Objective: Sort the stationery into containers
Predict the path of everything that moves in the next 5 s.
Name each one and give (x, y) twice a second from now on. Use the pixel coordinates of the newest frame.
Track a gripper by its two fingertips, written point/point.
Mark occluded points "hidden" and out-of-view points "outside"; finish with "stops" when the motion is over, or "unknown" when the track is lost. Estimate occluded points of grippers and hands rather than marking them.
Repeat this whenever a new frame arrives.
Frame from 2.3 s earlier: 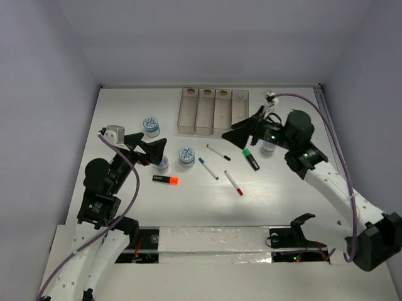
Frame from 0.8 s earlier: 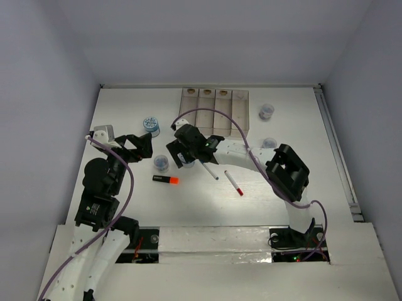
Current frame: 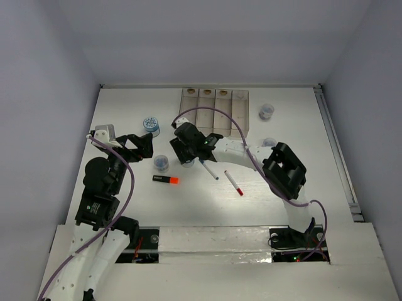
jar with blue patterned lid: (187, 157) (205, 136) (227, 112) (240, 97) (240, 100) (240, 102) (241, 103) (241, 103) (241, 103) (241, 103) hidden
jar with blue patterned lid: (151, 127) (151, 127) (151, 127) (151, 127) (151, 127) (151, 127) (151, 127) (151, 127) (153, 127) (196, 104) (232, 110)
left gripper: (127, 135)/(152, 134) (127, 135)/(152, 133) (127, 135)/(152, 133) (129, 135)/(154, 133) (133, 135)/(157, 132) (137, 134)/(160, 131) (141, 130)/(163, 126) (141, 127)/(164, 126) (144, 126)/(164, 125) (186, 107)/(203, 108) (223, 111)/(239, 113)
right gripper: (182, 164)/(195, 157) (199, 142)/(213, 137) (220, 117)/(234, 115) (233, 101)/(248, 99) (233, 100)/(250, 92) (233, 98)/(251, 85) (234, 103)/(253, 87) (236, 110)/(256, 95) (237, 113)/(259, 98) (251, 112)/(272, 100) (265, 111)/(286, 103)

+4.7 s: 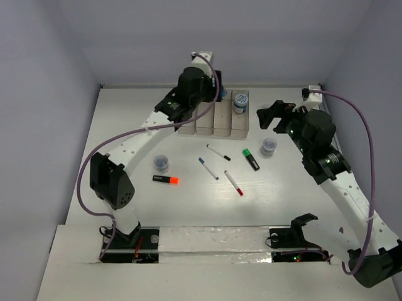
jar with blue patterned lid: (217, 93) (239, 118) (239, 119) (241, 123) stops
clear tub of paper clips: (161, 164) hidden hidden hidden (161, 164) (161, 164) (161, 163) (162, 162) (178, 135) (210, 104) (221, 97)
left gripper: (207, 97)/(222, 99) (231, 117)/(247, 120) (231, 118)/(247, 120) (227, 117)/(251, 122) (186, 63)/(209, 62) (135, 129)/(161, 126) (114, 143)/(142, 138) (115, 142)/(143, 137) (117, 141)/(145, 137) (118, 140)/(146, 136) (119, 139)/(147, 135)
right gripper: (257, 112)/(278, 101) (268, 110)/(290, 103) (265, 114)/(285, 105) (263, 114)/(283, 106) (238, 122)/(261, 108) (183, 166)/(198, 158) (165, 172)/(176, 162) (161, 170)/(173, 162) (176, 143)/(188, 137) (206, 109)/(219, 107) (215, 101)/(229, 99)

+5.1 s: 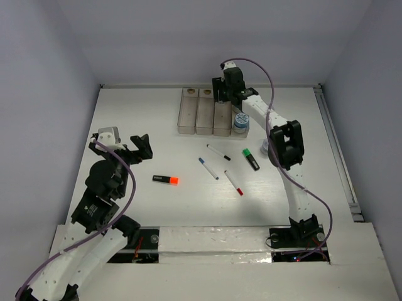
clear tub of paper clips: (221, 98) (224, 105) (224, 105) (224, 105) (224, 105) (224, 105) hidden hidden hidden hidden (224, 100)
clear tub of paper clips: hidden hidden (266, 112) (266, 111) (265, 109) (257, 103) (221, 111) stops
right gripper: (215, 102)/(229, 100) (232, 97)/(254, 98) (255, 102)/(276, 106) (257, 105)/(275, 110) (260, 105)/(273, 109) (252, 101)/(265, 104) (215, 111)/(229, 113) (215, 111)/(229, 111) (214, 110)/(231, 109) (237, 118)/(258, 120) (263, 133)/(286, 137)

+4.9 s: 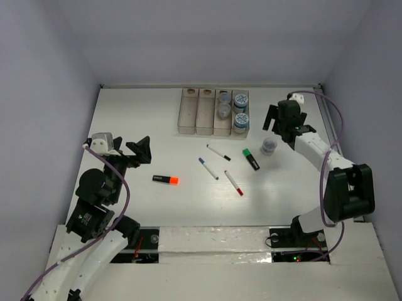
clear tub of paper clips: (269, 146) (268, 146) (259, 139) (229, 124) (222, 121) (221, 124) (221, 126) (221, 126) (221, 126) hidden (221, 126)
orange highlighter: (165, 179) (165, 179) (165, 179) (165, 179) (165, 179) (165, 179) (165, 179) (166, 174) (170, 160) (195, 113) (200, 113)
right gripper: (264, 129)/(288, 134) (258, 145)/(278, 149) (251, 143)/(267, 145) (222, 128)/(236, 128) (216, 125)/(230, 124) (210, 130)/(227, 127) (181, 165)/(196, 158) (167, 177)/(177, 170) (170, 165)/(177, 159) (194, 121)/(203, 118) (197, 116)/(207, 115)

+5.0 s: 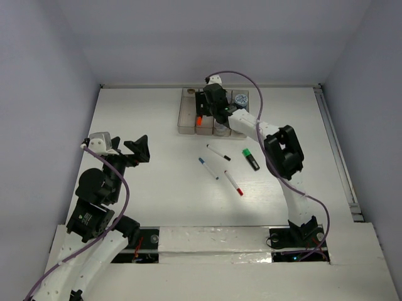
green highlighter: (251, 159) (251, 159) (251, 159) (249, 152) (234, 136) (217, 123) (210, 118) stops
white marker with blue cap: (209, 169) (209, 169) (209, 169) (209, 169) (209, 169) (209, 169) (209, 169) (208, 168) (200, 160) (193, 114) (187, 113)
right gripper: (197, 115)/(207, 115) (242, 146)/(254, 148) (242, 161)/(255, 161) (244, 152)/(253, 152) (229, 134)/(238, 135) (207, 118)/(219, 118) (204, 135)/(215, 134) (207, 174)/(216, 169) (200, 164)/(205, 161) (192, 117)/(196, 117) (186, 111)/(194, 112)

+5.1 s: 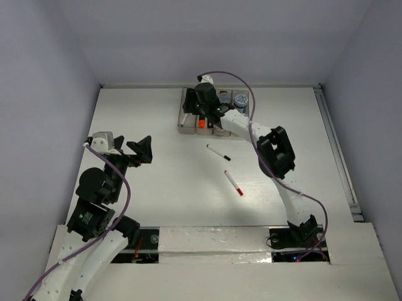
white marker with black cap: (219, 152) (219, 152) (216, 152) (208, 141) (186, 105) (187, 118) stops
white marker with red cap: (234, 183) (234, 183) (234, 183) (234, 183) (234, 183) (234, 183) (234, 183) (233, 182) (215, 154) (191, 110) (190, 109)
left gripper: (123, 136)/(151, 136) (124, 136)/(151, 136) (127, 136)/(154, 135) (130, 135)/(157, 135) stops
right gripper: (185, 112)/(193, 114) (214, 146)/(222, 144) (214, 152)/(221, 150) (207, 142)/(211, 142) (184, 103)/(189, 104) (192, 119)/(201, 121) (225, 152)/(234, 151) (230, 175)/(236, 174) (214, 157)/(218, 156) (188, 112)/(193, 114) (185, 106)/(194, 108)

